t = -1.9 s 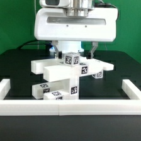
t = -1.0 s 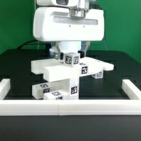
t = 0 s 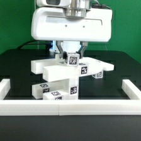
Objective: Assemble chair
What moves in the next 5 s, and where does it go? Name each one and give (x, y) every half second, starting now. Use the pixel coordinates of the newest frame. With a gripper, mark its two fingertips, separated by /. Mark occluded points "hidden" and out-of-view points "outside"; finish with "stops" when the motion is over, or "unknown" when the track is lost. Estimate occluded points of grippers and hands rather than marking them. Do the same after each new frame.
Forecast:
gripper: (65, 59)/(76, 59) (66, 58)/(77, 59) (67, 58)/(78, 59) (70, 58)/(79, 60) (67, 58)/(84, 60) (65, 58)/(89, 60) (63, 59)/(88, 59) (62, 60)/(85, 59) (62, 60)/(82, 59) (67, 60)/(77, 59) (67, 59)/(78, 59)

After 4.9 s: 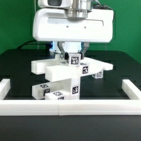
white cube nut with markers: (74, 59) (72, 59) (72, 59) (71, 59) (71, 59) (69, 59) stops
gripper: (67, 59)/(78, 59) (67, 59)/(78, 60) (68, 59)/(78, 60) (69, 59)/(78, 60) (70, 59)/(77, 60) (67, 59)/(84, 62) (64, 59)/(87, 61) (64, 56)/(88, 57) (66, 47)/(89, 46) (66, 47)/(89, 47) (70, 44)/(91, 43)

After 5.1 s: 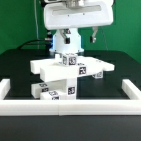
gripper: (70, 44)/(90, 42) (73, 46)/(92, 45) (79, 53)/(98, 53) (80, 57)/(99, 58) (83, 59)/(102, 59) (82, 61)/(101, 61) (83, 61)/(102, 61) (82, 63)/(100, 63) (82, 63)/(101, 63) (85, 63)/(103, 63) (84, 64)/(102, 63)

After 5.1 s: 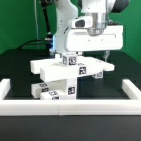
gripper: (84, 64)/(102, 63) (86, 65)/(104, 64) (87, 66)/(104, 64) (93, 66)/(110, 64) (91, 66)/(108, 65) (91, 67)/(108, 66) (89, 70)/(106, 69) (88, 72)/(104, 71) (88, 72)/(104, 71) (89, 73)/(105, 71) (90, 74)/(105, 73)

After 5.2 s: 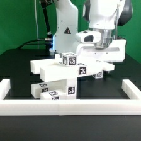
white cube nut with markers: (97, 73) (97, 73) (97, 73) (96, 69) (93, 53) (92, 52) (81, 43) (78, 39) (73, 38) (68, 39) (65, 43)
gripper: (89, 75)/(105, 73) (92, 74)/(103, 74) (94, 74)/(100, 74) (92, 72)/(99, 72) (89, 55)/(96, 55) (88, 53)/(95, 53) (74, 43)/(81, 42) (73, 42)/(80, 41) (69, 38)/(77, 37) (64, 39)/(72, 38) (49, 51)/(57, 49)

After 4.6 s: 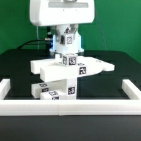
white cube nut with markers: (67, 40) (64, 43) (61, 47) (59, 50) (58, 52) (57, 53) (57, 52) (57, 52) (57, 53) (56, 53) (55, 53)
gripper: (61, 42)/(68, 41) (49, 51)/(57, 50) (50, 51)/(58, 49) (53, 52)/(60, 51) (52, 53)/(60, 52) (51, 55)/(58, 54) (51, 55)/(58, 54) (51, 55)/(58, 54) (50, 55)/(59, 54) (51, 55)/(60, 55) (51, 55)/(61, 55)

